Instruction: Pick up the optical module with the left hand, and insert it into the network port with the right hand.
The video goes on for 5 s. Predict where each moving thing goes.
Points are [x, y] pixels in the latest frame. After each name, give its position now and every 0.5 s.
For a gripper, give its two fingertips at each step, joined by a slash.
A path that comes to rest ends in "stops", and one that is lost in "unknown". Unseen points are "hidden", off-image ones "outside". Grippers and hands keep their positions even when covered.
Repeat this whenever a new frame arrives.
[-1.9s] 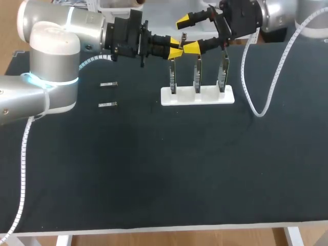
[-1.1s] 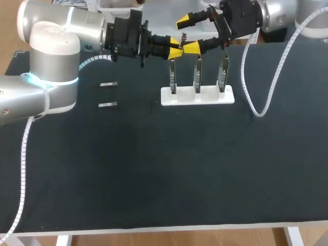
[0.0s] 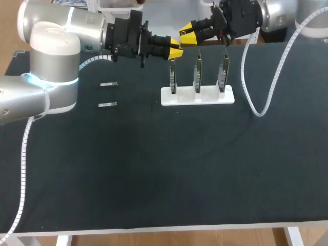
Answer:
silver optical module: [181, 42] [181, 43] [181, 43] [181, 43] [181, 43] [181, 43] [181, 43] [179, 44] [177, 46] [176, 48] [175, 49]
robot's left gripper: [182, 48]/[182, 51] [182, 42]/[182, 56] [182, 37]/[181, 62] [180, 37]/[179, 62] [169, 42]/[167, 65] [167, 42]/[165, 67] [163, 39]/[162, 63] [166, 40]/[164, 63] stops
robot's right gripper: [181, 38]/[179, 34] [181, 38]/[179, 35] [181, 38]/[179, 35] [181, 38]/[179, 35] [181, 38]/[179, 35] [181, 38]/[179, 35] [181, 38]/[179, 35] [181, 39]/[179, 35] [173, 40]/[172, 37] [175, 45]/[174, 42] [175, 46]/[174, 43]

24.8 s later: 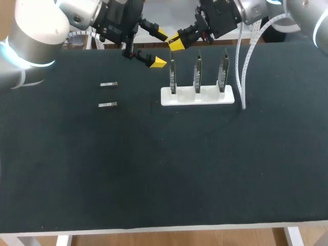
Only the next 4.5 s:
silver optical module: [171, 50] [171, 52] [170, 54] [171, 57] [171, 60] stops
robot's right gripper: [170, 47]/[169, 44] [169, 50]/[169, 47] [169, 50]/[168, 48] [170, 54]/[167, 44] [171, 56]/[165, 40] stops

